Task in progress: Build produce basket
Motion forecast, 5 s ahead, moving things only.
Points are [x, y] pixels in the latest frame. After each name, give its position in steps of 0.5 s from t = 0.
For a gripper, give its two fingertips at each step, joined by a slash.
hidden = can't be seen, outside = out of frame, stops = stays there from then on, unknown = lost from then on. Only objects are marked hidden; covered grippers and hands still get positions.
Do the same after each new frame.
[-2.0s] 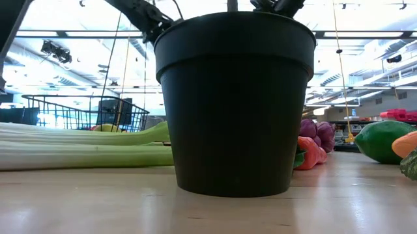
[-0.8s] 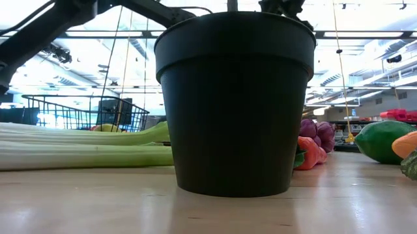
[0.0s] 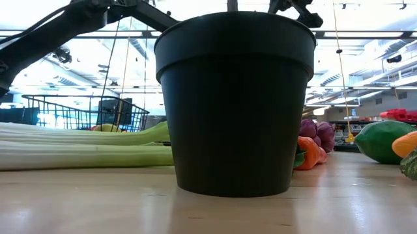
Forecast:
red mango: hidden hidden hidden hidden hidden hidden hidden hidden [136, 85] [129, 115] [128, 122]
robot's left gripper: [211, 127]/[217, 130] [210, 130]/[216, 134] [211, 136]/[219, 140] [213, 137]/[224, 140] [214, 139]/[221, 141] [205, 131]/[212, 131] [193, 97]/[199, 94] [164, 75]/[170, 73] [120, 75]/[130, 73] [106, 83]/[119, 83] [137, 79]/[151, 76]

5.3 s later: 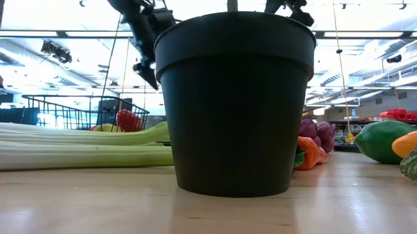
green cucumber: hidden hidden hidden hidden hidden hidden hidden hidden hidden [141, 51] [135, 41]
robot's left gripper: [158, 90]/[171, 87] [171, 122]/[181, 125] [177, 134]/[185, 139] [181, 140]/[189, 144] [184, 146]/[190, 150] [188, 146]/[190, 149] [188, 140]/[189, 140] [176, 117]/[177, 117] [161, 84]/[163, 83] [131, 58]/[134, 58] [122, 36]/[125, 36]
robot's right gripper: [262, 23]/[277, 38] [262, 24]/[277, 38] [262, 22]/[278, 38] [262, 20]/[278, 37] [262, 21]/[279, 37] [262, 21]/[279, 37] [263, 22]/[280, 38] [268, 26]/[284, 40] [269, 28]/[284, 40] [264, 26]/[278, 38] [253, 9]/[265, 27]

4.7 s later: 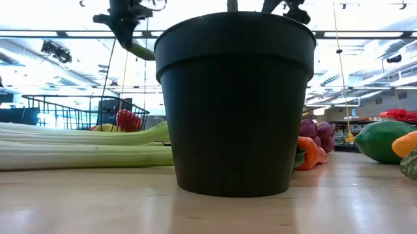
green cucumber: [141, 51] [131, 34] [97, 76] [98, 116] [93, 118] stops
orange carrot: [308, 153] [308, 153] [308, 153] [308, 153] [308, 153] [308, 153] [308, 153] [308, 153] [308, 153] [307, 150] [314, 124]
robot's left gripper: [125, 49]/[128, 48] [116, 31]/[120, 31] [74, 59]/[79, 59] [75, 61]/[95, 59] [146, 21]/[158, 6] outside outside outside [136, 2]/outside [143, 5]/outside [149, 7]/outside
robot's right gripper: [259, 20]/[273, 35] [252, 1]/[263, 22] outside/[263, 18] [269, 6]/[276, 27] [297, 40]/[296, 60] [321, 69]/[308, 89] [329, 75]/[297, 91] [349, 121]/[312, 124] [339, 156]/[308, 151] [322, 160]/[310, 159] [336, 119]/[329, 120]

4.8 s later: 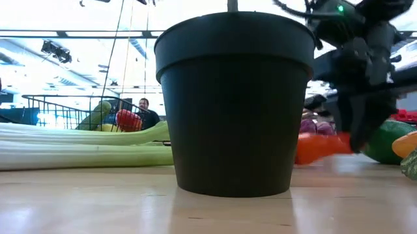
orange carrot: [317, 147] [309, 88] hidden hidden [218, 16] [216, 22] hidden [121, 69] [96, 83] [113, 121] [113, 121]
robot's left gripper: [145, 4]/outside [158, 16]/[166, 3] [179, 16]/[187, 4] [185, 15]/outside [216, 25]/[226, 2] [217, 28]/[224, 14] [200, 42]/[206, 33] [127, 66]/[135, 65] [99, 78]/[110, 78] [102, 80]/[118, 77] [159, 40]/[171, 24]
robot's right gripper: [349, 148]/[342, 148] [308, 91]/[306, 93] [256, 64]/[258, 68] [229, 31]/[231, 36] [227, 18]/[229, 24] [227, 21]/[229, 26] [232, 37]/[239, 53] [242, 48]/[250, 65] [242, 48]/[249, 64] [249, 48]/[257, 66] [328, 89]/[341, 99]

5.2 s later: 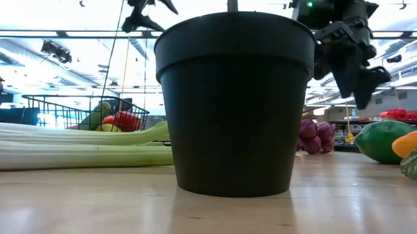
orange mango: [416, 146] [416, 146] [416, 147] [416, 148] hidden hidden [404, 99] [365, 73] hidden hidden [248, 23]
robot's left gripper: [167, 33]/[178, 15] [171, 21]/outside [171, 22]/outside [171, 21]/outside [171, 20]/outside [172, 18]/outside [173, 16]/outside outside outside [191, 12]/outside [214, 2]/outside
robot's right gripper: [346, 94]/[362, 106] [408, 101]/outside outside outside outside outside outside [352, 68]/[366, 84] [271, 36]/[283, 53] [248, 22]/[258, 38] [233, 7]/[239, 25]

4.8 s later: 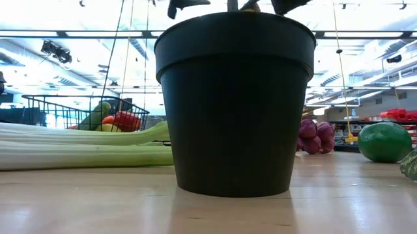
orange mango: [248, 23] hidden hidden hidden hidden hidden hidden hidden hidden hidden [110, 78]
robot's left gripper: [211, 2]/outside [214, 2]/outside [205, 16]/[215, 1] [213, 17]/outside [218, 25]/[229, 8] [211, 32]/[224, 16] [212, 33]/[227, 10] [214, 33]/[228, 13] [210, 37]/[219, 26] [166, 60]/[177, 54] [116, 76]/[130, 75]
robot's right gripper: [238, 10]/[246, 27] [224, 8]/[230, 26] [207, 14]/[213, 32] [208, 21]/[215, 38] [208, 22]/[215, 39] [206, 21]/[212, 39] [204, 13]/[209, 32] [204, 12]/[209, 32] [203, 14]/[210, 40] [204, 19]/[213, 51] [205, 19]/[213, 51]

